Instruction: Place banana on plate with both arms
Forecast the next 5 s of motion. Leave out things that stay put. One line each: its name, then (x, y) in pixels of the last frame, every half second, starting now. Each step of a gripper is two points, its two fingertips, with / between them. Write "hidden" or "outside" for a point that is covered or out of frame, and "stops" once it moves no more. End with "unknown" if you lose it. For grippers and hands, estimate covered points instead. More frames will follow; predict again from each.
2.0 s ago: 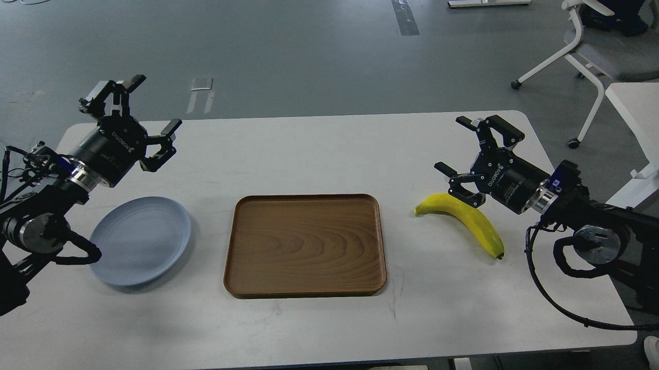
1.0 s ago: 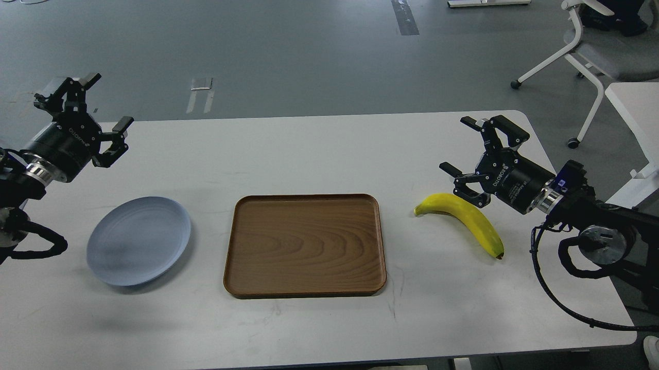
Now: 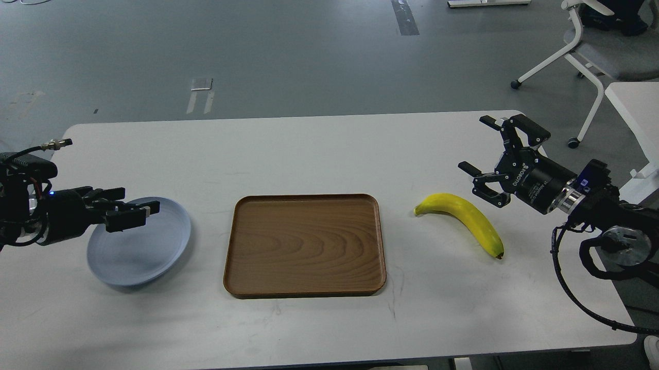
light blue plate: (139, 240) (139, 240) (148, 232) (161, 221) (174, 210) (274, 197) (314, 230) (323, 233) stops
robot's left gripper: (153, 207)/(120, 195) (126, 236)/(90, 230) (112, 234)/(112, 234) (116, 224)/(116, 224) (133, 193)/(133, 193) (234, 163)/(234, 163) (289, 195)/(289, 195) (296, 201)/(296, 201) (298, 195)/(270, 183) (210, 59)/(216, 98) (130, 80)/(166, 117)
robot's right gripper: (486, 117)/(464, 159) (485, 116)/(463, 158) (486, 118)/(464, 161) (486, 120)/(465, 162) (487, 119)/(466, 161) (488, 118)/(467, 161) (495, 118)/(473, 160) (498, 118)/(476, 160) (505, 120)/(483, 162) (507, 121)/(485, 163) (553, 106)/(528, 149)

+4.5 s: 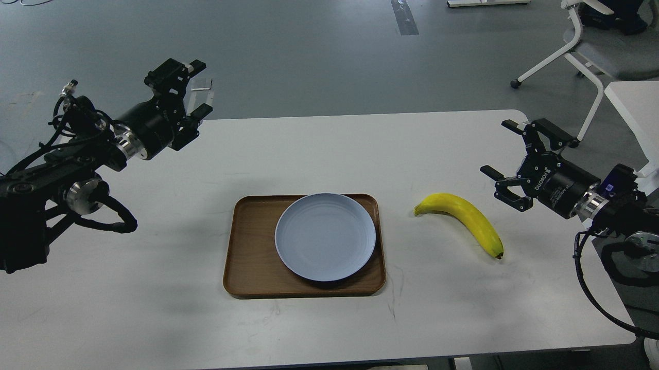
yellow banana: (465, 218) (465, 218) (465, 218) (465, 218) (465, 218) (463, 218) (462, 195) (399, 173) (346, 212) (334, 217) (332, 223)
robot's left gripper: (196, 63)/(205, 103) (129, 80)/(165, 117) (134, 84)/(171, 121) (145, 87)/(181, 123) (149, 89)/(185, 124) (148, 89)/(184, 125) (147, 88)/(183, 124) stops
robot's right gripper: (508, 121)/(486, 163) (563, 103)/(538, 146) (512, 137)/(528, 161) (478, 188)/(509, 185) (457, 211)/(485, 203) (464, 219)/(465, 219) (465, 196)/(465, 196) (394, 178)/(394, 178) (347, 213)/(347, 213) (334, 225)/(348, 218) (329, 218)/(358, 204)

